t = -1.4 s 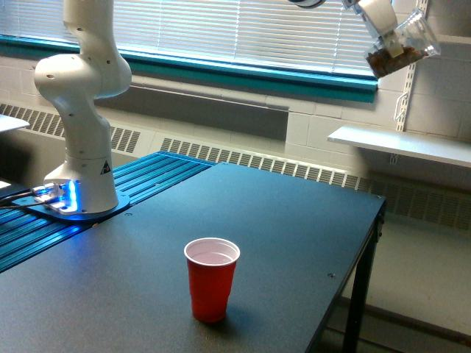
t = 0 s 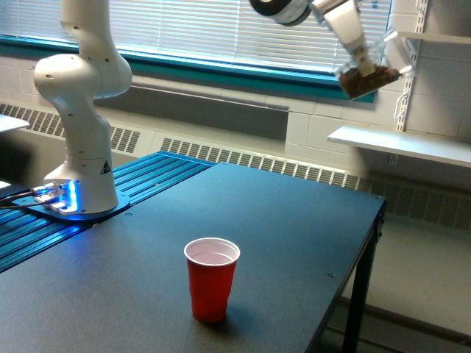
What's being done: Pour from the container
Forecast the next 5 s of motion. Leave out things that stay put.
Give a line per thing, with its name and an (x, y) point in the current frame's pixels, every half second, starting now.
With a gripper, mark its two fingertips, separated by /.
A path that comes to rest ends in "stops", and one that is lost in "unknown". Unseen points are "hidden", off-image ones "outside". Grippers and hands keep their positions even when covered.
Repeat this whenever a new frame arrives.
clear plastic container: (375, 66) (335, 84) (295, 102) (254, 123) (224, 143) (197, 169) (179, 185) (173, 198) (177, 202) (182, 206) (182, 210)
brown almonds: (366, 81) (325, 100) (284, 119) (241, 137) (210, 157) (185, 179) (167, 193) (161, 203) (166, 208) (173, 212) (176, 216)
gripper: (370, 76)/(370, 77) (333, 100)/(334, 100) (292, 114)/(294, 114) (250, 134)/(252, 134) (220, 154)/(223, 154) (192, 178)/(195, 178) (174, 189)/(177, 189) (165, 201)/(168, 201) (170, 204)/(172, 204) (176, 206)/(178, 206) (176, 210)/(178, 210)

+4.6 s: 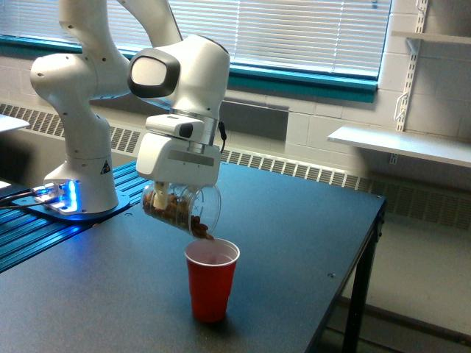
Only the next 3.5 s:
brown almonds: (174, 213) (176, 216) (180, 219) (185, 221) (190, 228) (198, 245) (208, 273) (213, 294)

